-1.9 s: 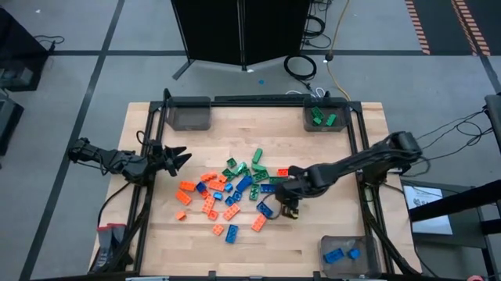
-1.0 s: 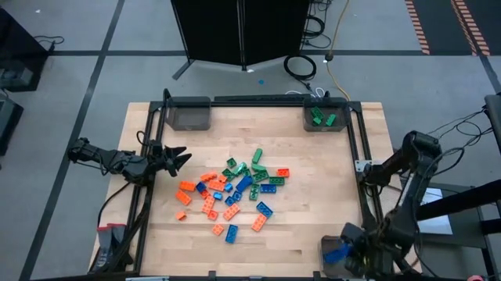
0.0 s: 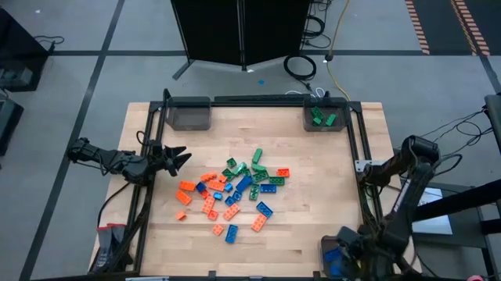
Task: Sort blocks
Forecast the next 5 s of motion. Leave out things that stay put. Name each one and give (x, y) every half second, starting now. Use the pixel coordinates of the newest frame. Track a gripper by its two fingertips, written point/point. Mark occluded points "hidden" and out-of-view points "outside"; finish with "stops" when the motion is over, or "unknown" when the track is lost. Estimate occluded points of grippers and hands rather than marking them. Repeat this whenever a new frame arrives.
wide green brick: (277, 180) hidden hidden hidden hidden hidden (300, 187) stops
robot's right gripper: (340, 261)/(346, 250) (288, 202)/(292, 191) (267, 196)/(267, 185) (264, 198)/(264, 187) (265, 195)/(264, 184) (265, 194)/(265, 184) (266, 189)/(266, 184) (279, 188)/(280, 182) (336, 226)/(340, 220) (357, 255)/(362, 250) (371, 267)/(376, 262)

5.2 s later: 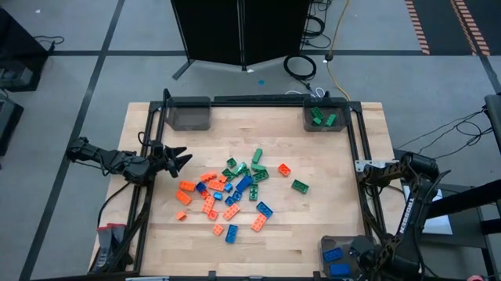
robot's right gripper: (370, 267)/(376, 260) (345, 260)/(354, 251) (281, 202)/(287, 192) (257, 205)/(263, 196) (258, 206)/(264, 198) (259, 208)/(265, 200) (262, 209)/(265, 205) (286, 212)/(290, 207) (330, 234)/(335, 230) (333, 252)/(339, 248) (334, 255)/(345, 246)

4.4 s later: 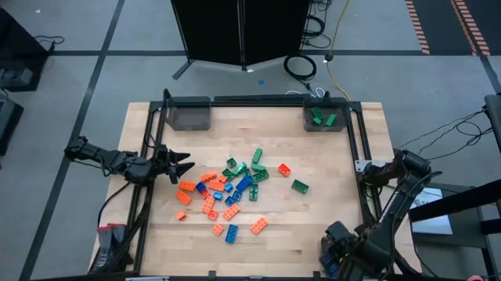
robot's right gripper: (335, 250)/(340, 246) (334, 255)/(343, 248) (309, 239)/(320, 231) (258, 171)/(265, 159) (241, 178)/(244, 167) (239, 183)/(236, 172) (243, 192)/(239, 181) (248, 187)/(244, 176) (247, 180)/(245, 174) (233, 172)/(232, 166) (280, 183)/(280, 175)

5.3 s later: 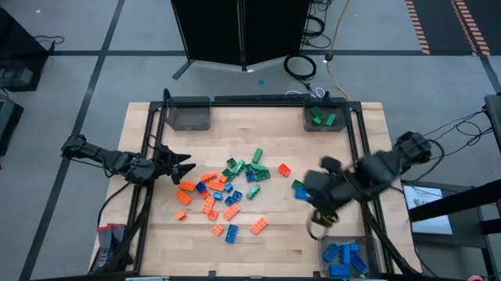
long blue brick: (304, 194) (335, 239) (337, 252) (340, 254) (342, 255) stops
robot's right gripper: (309, 200)/(311, 192) (339, 245)/(343, 239) (345, 259)/(349, 253) (343, 264)/(350, 253) (322, 247)/(329, 236) (256, 179)/(262, 168) (245, 183)/(247, 172) (246, 182)/(248, 171) (246, 180)/(248, 169) (249, 181)/(251, 171) (250, 180)/(250, 174)

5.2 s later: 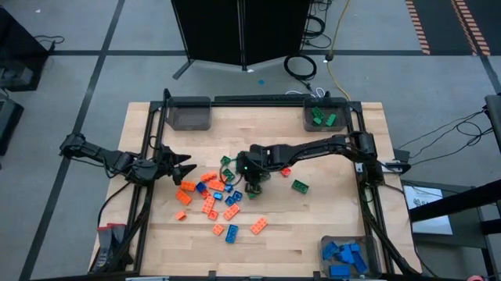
small blue brick: hidden hidden (324, 217) (343, 240) (355, 249) (355, 249) hidden (363, 250) stops
robot's right gripper: (245, 176)/(246, 170) (289, 190)/(290, 183) (327, 220)/(331, 213) (344, 244)/(349, 240) (372, 263)/(376, 258) (371, 261)/(376, 256) (366, 263)/(374, 255) (309, 240)/(315, 233) (254, 190)/(259, 182) (230, 179)/(234, 171) (231, 192)/(235, 184)

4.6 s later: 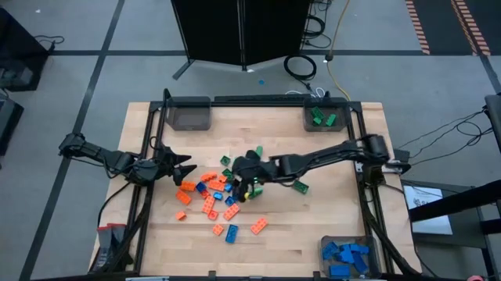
robot's right gripper: (227, 181)/(231, 173) (232, 193)/(236, 185) (235, 197)/(239, 188) (236, 201)/(240, 190) (235, 194)/(240, 184) (236, 188)/(239, 183) (234, 182)/(236, 177) (292, 213)/(295, 206) (327, 253)/(331, 247) (336, 267)/(341, 262) (333, 264)/(342, 255)

